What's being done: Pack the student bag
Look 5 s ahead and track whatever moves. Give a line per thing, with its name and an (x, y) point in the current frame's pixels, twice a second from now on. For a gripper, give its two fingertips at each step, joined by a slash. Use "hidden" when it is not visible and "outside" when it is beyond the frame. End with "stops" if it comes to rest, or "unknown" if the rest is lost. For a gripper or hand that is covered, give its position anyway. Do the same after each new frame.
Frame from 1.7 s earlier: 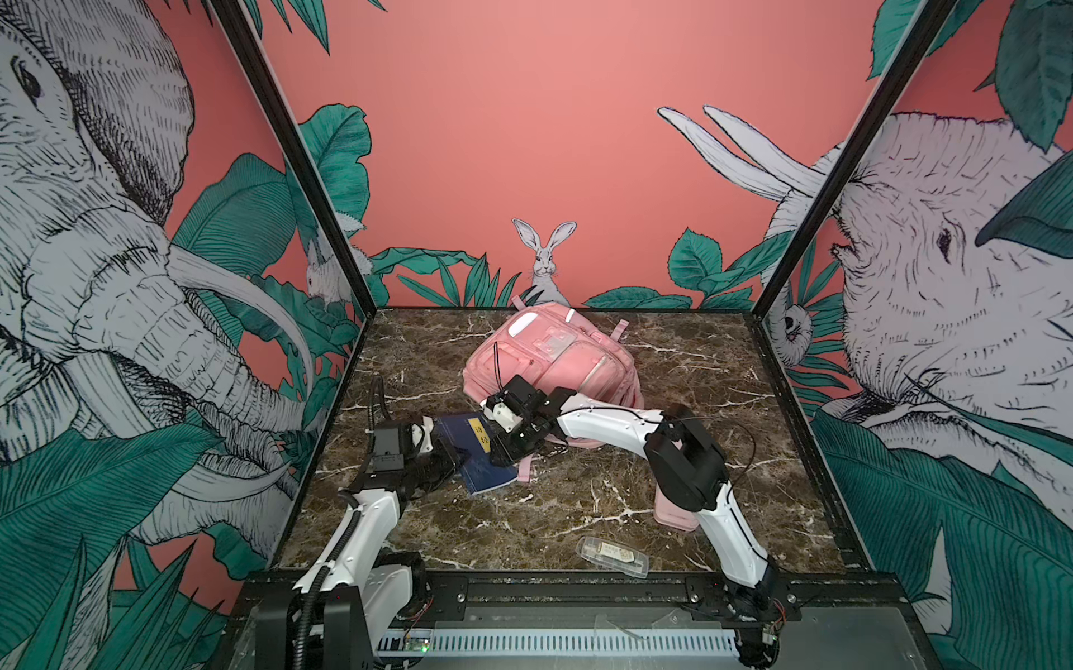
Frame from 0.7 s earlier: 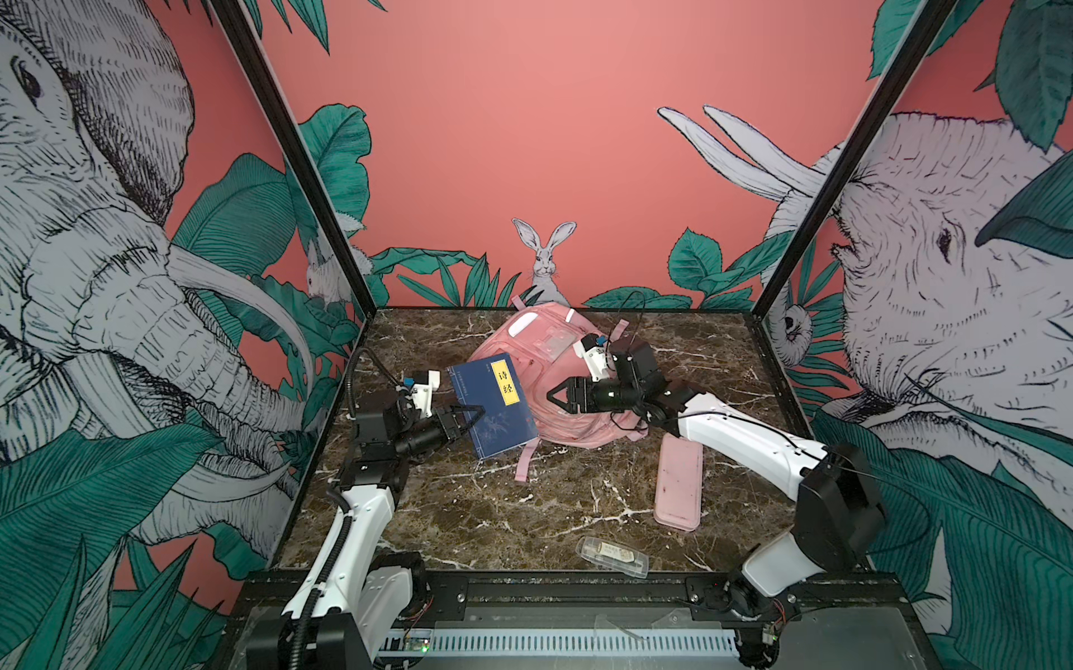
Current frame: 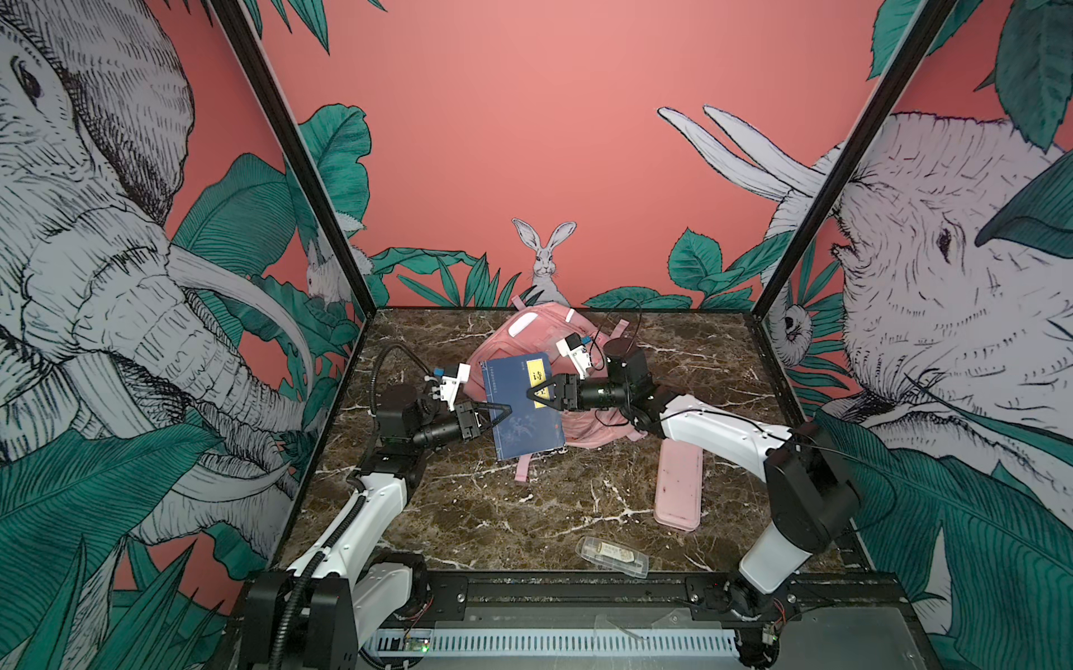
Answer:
dark blue book: (523, 407) (524, 407) (525, 407) (605, 377) (655, 390) (673, 406) (674, 406) (669, 404) (645, 400) (617, 394) (592, 389)
pink backpack: (553, 374) (553, 374) (553, 374) (553, 374) (553, 374) (553, 374) (553, 374) (553, 374) (555, 380) (561, 386) (570, 390)
left gripper: (511, 407)/(508, 415) (512, 405)/(509, 414) (513, 404)/(510, 412) (538, 397)/(536, 405) (585, 407)/(580, 415) (607, 418)/(599, 429) (612, 417)/(604, 424) (612, 415)/(605, 422) (605, 405)/(599, 410) (603, 397)/(596, 402) (605, 390)/(599, 395)
right gripper: (526, 390)/(533, 404) (531, 392)/(536, 402) (536, 394)/(540, 400) (619, 368)/(620, 375) (666, 384)/(667, 390) (685, 399)/(687, 406) (685, 399)/(687, 406) (681, 397)/(682, 404) (661, 395)/(662, 402) (638, 391)/(640, 398) (613, 387)/(614, 394)

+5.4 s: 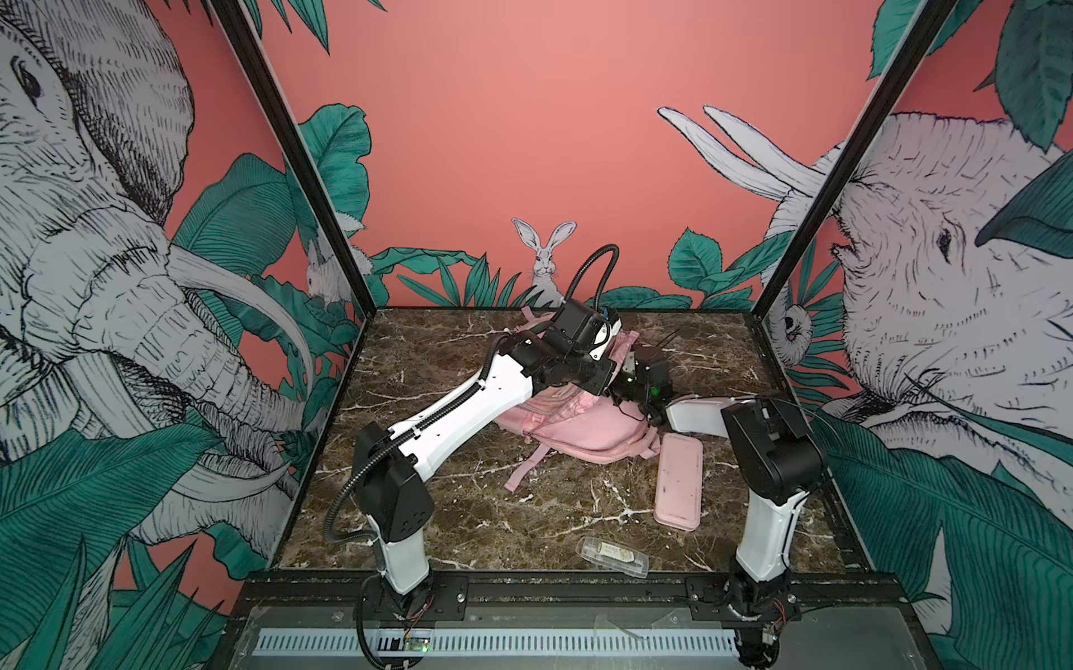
left gripper: (605, 390)/(599, 395) (605, 392)/(598, 397) (604, 397)/(597, 402) (604, 397)/(597, 402) (604, 397)/(597, 402) (606, 401)/(599, 406) (610, 408)/(602, 413) (629, 434)/(618, 442) (596, 437)/(584, 447) (555, 427)/(547, 437) (528, 424)/(523, 432)
right gripper: (602, 387)/(604, 394) (596, 393)/(598, 401) (599, 399)/(602, 409) (605, 394)/(609, 405) (599, 396)/(602, 407) (608, 397)/(612, 409) (627, 397)/(632, 410) (649, 409)/(653, 423) (638, 409)/(641, 422) (608, 422)/(614, 435) (579, 439)/(585, 451)

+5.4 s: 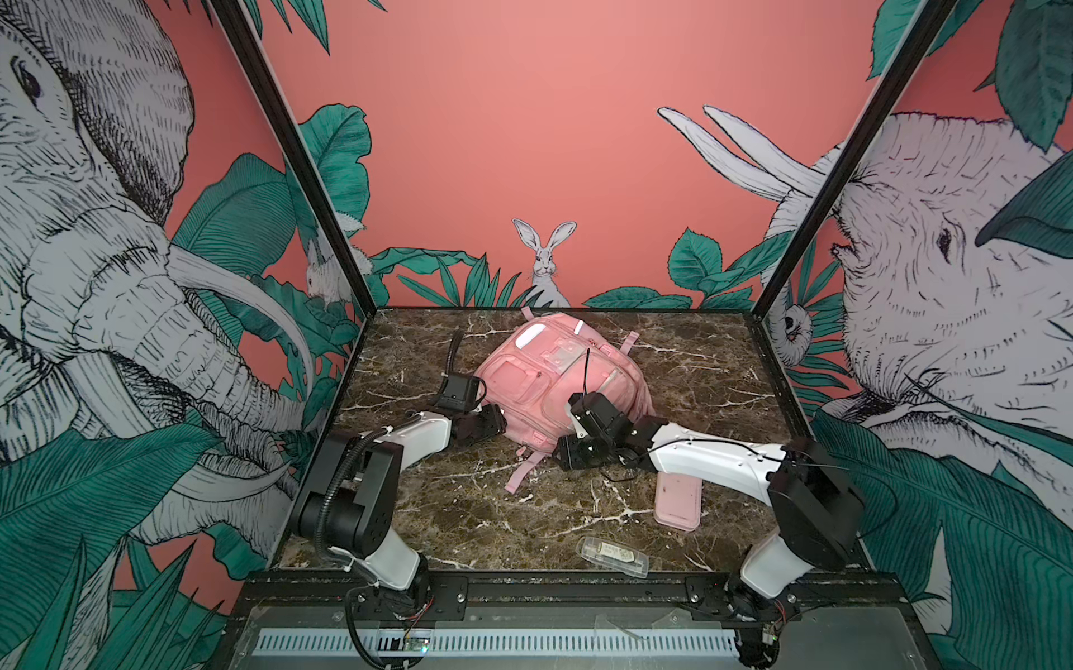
pink backpack: (562, 387) (562, 387) (544, 389) stops
left gripper: (506, 420)/(503, 429) (502, 420)/(499, 429) (491, 435)/(490, 443) (486, 442)/(486, 451) (486, 442)/(486, 450) (486, 440)/(486, 449) (487, 440)/(487, 448) (488, 439)/(488, 448) (488, 439)/(488, 447) (487, 436)/(487, 445) (485, 430)/(486, 439)
right gripper: (555, 452)/(562, 464) (570, 449)/(576, 460) (576, 439)/(581, 447) (563, 444)/(569, 453) (540, 460)/(547, 472) (518, 469)/(526, 480) (518, 466)/(525, 477) (518, 462)/(524, 473) stops

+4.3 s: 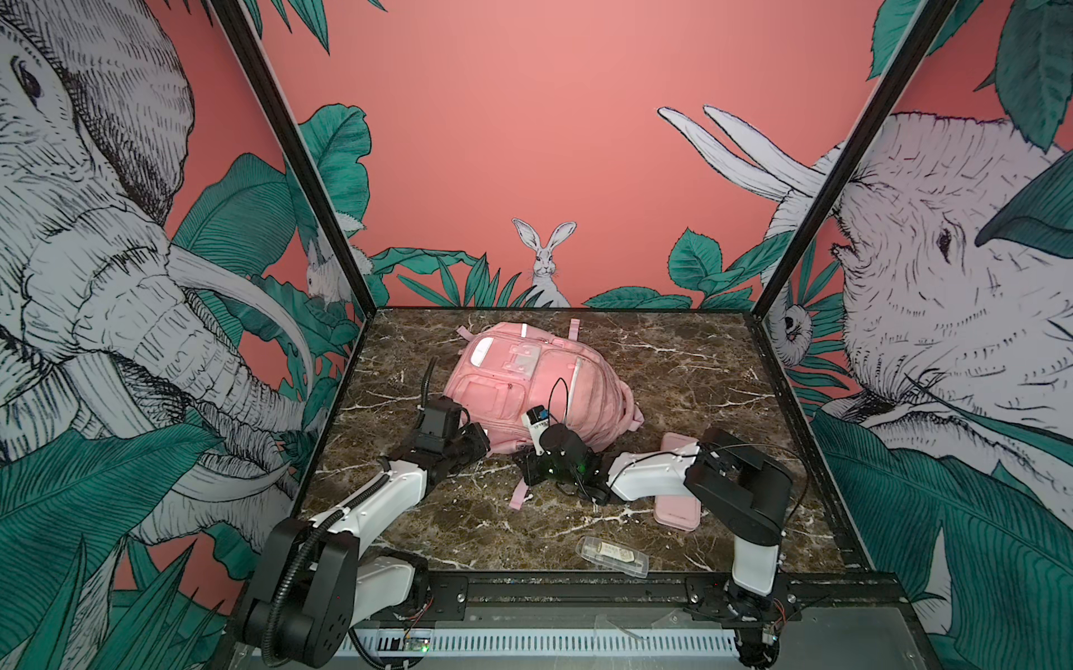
pink backpack: (535, 390) (537, 389) (534, 388) (533, 386) (545, 385) (554, 385) (558, 385) (563, 385) (559, 384) (546, 384) (538, 385)
left gripper: (488, 439)/(488, 447) (486, 433)/(487, 441) (477, 424)/(478, 433) (474, 418)/(476, 427) (489, 420)/(491, 428) (502, 422)/(504, 430) (508, 421)/(509, 429) (513, 420)/(515, 428) (505, 415)/(506, 423) (485, 410)/(487, 419) (481, 413)/(482, 422)
right gripper: (515, 457)/(520, 466) (519, 458)/(525, 467) (540, 461)/(547, 470) (531, 467)/(539, 478) (519, 461)/(526, 473) (518, 453)/(523, 465) (507, 445)/(512, 456) (508, 444)/(513, 454) (533, 449)/(539, 460) (570, 451)/(576, 462) (574, 453)/(581, 465)

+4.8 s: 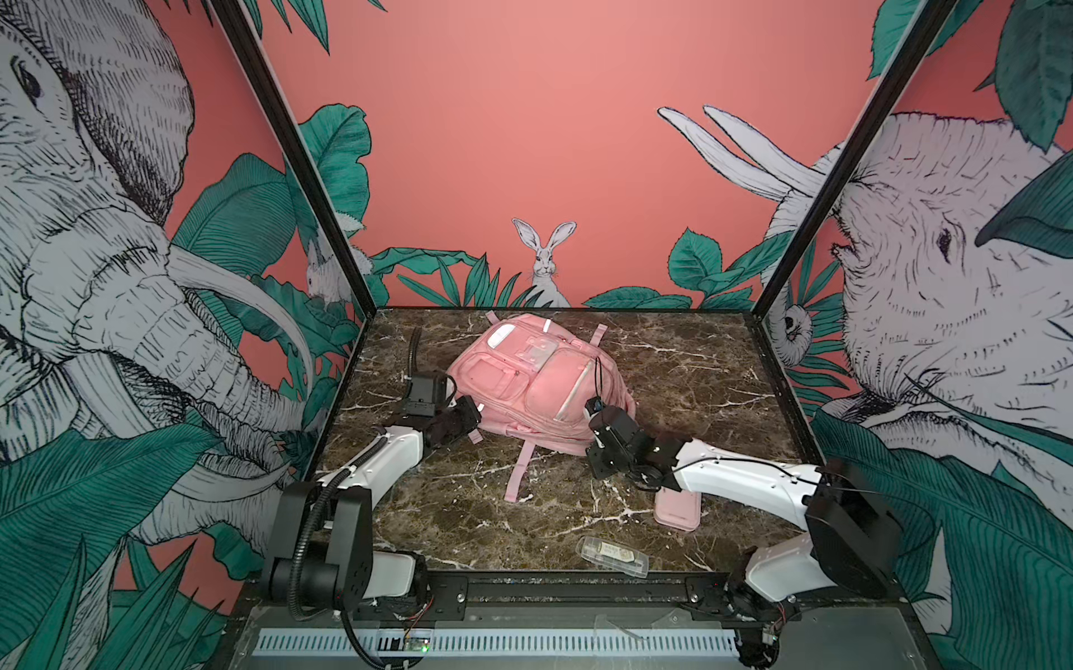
left gripper: (478, 410)/(480, 419) (484, 416)/(485, 426) (490, 421)/(490, 432) (493, 442)/(493, 453) (498, 442)/(498, 452) (499, 441)/(499, 449) (484, 434)/(484, 443) (481, 427)/(481, 436) (480, 407)/(480, 415) (485, 405)/(484, 415) (491, 418)/(489, 428)
right gripper: (587, 451)/(593, 462) (560, 456)/(567, 468) (532, 461)/(541, 475) (515, 464)/(524, 477) (508, 466)/(517, 479) (508, 467)/(516, 481) (533, 469)/(541, 482) (549, 463)/(558, 476) (522, 466)/(530, 480) (501, 459)/(510, 472) (500, 458)/(509, 471)

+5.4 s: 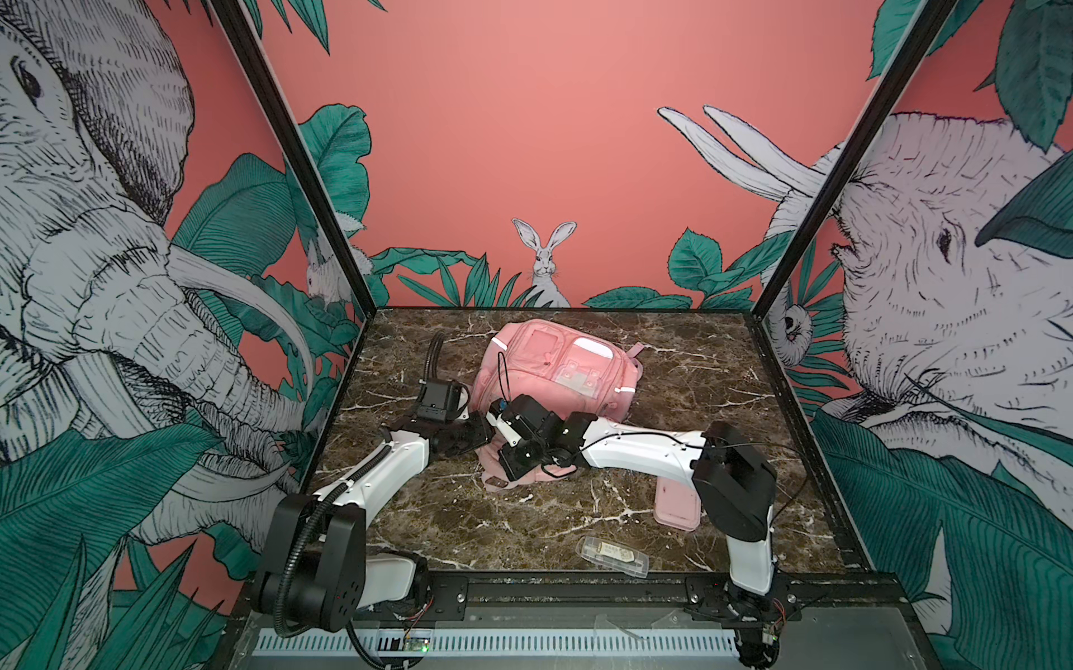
left gripper: (495, 427)/(493, 437) (491, 428)/(489, 437) (477, 423)/(477, 432) (469, 421)/(469, 429) (466, 422)/(466, 430) (466, 424)/(466, 433) (466, 427)/(466, 435) (468, 429)/(468, 437) (468, 423)/(468, 431) (466, 421)/(466, 429) (463, 410)/(463, 419)
right gripper: (500, 457)/(508, 471) (504, 458)/(512, 471) (539, 461)/(546, 473) (573, 452)/(580, 464) (593, 444)/(599, 455) (600, 438)/(606, 448) (608, 433)/(613, 441) (613, 424)/(618, 433) (600, 413)/(605, 421) (597, 407)/(602, 416) (588, 414)/(594, 422)

